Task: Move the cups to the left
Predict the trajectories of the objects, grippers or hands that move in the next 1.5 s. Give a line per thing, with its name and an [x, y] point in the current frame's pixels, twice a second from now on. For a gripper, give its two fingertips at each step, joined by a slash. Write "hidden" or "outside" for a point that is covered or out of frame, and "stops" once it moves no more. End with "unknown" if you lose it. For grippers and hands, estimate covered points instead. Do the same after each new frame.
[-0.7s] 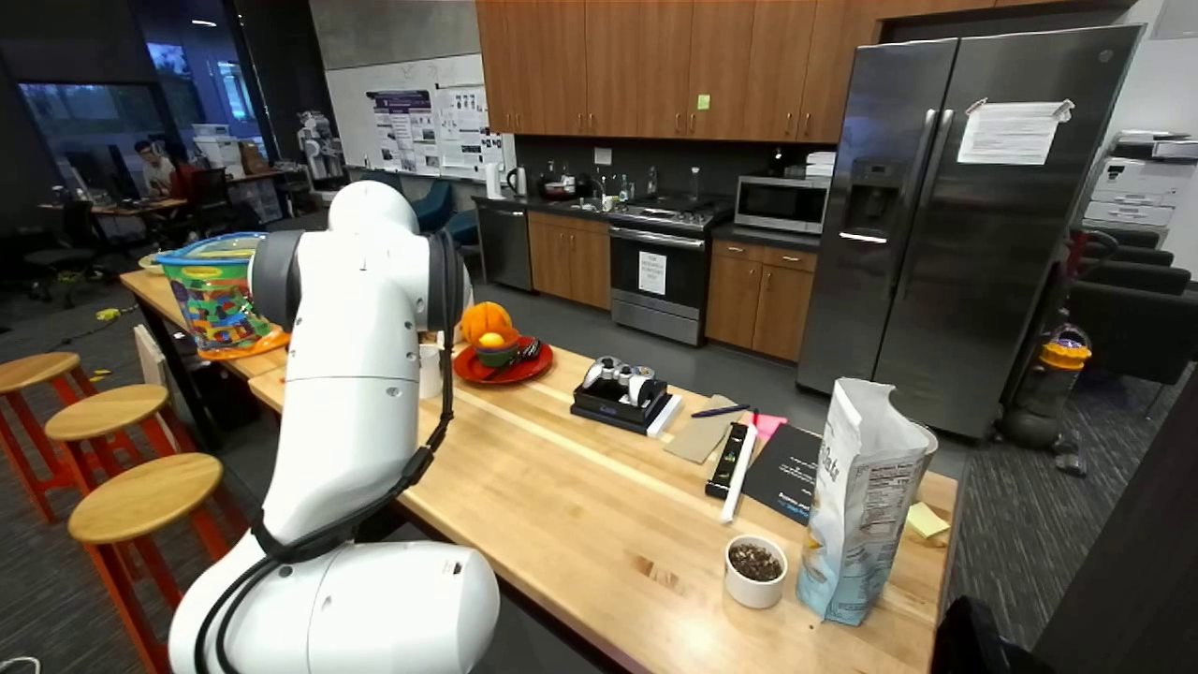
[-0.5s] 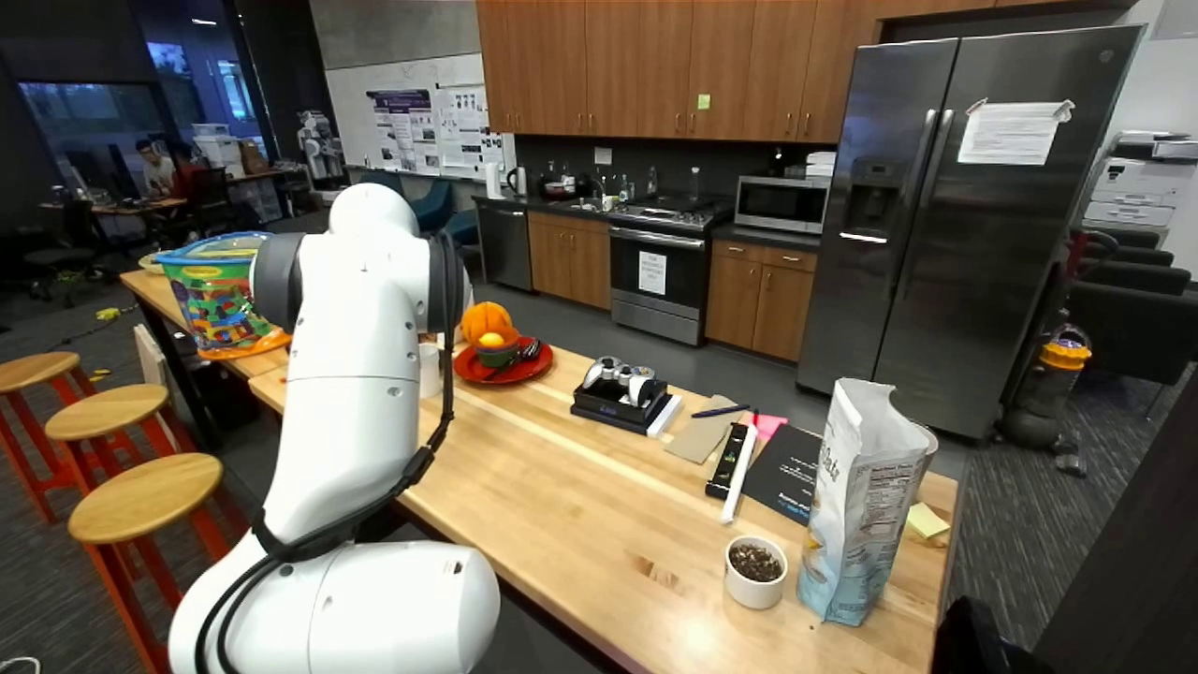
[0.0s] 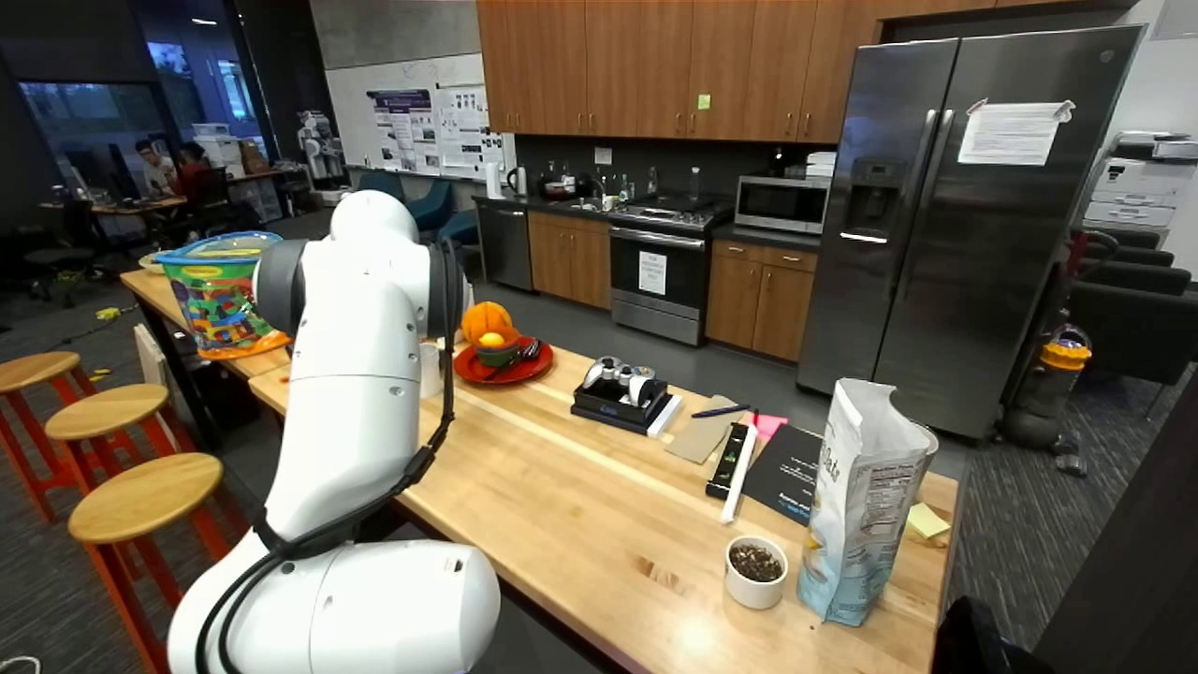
gripper: [418, 361]/[412, 373] [422, 339]/[411, 361] [424, 296]/[407, 318] [449, 296]/[417, 315]

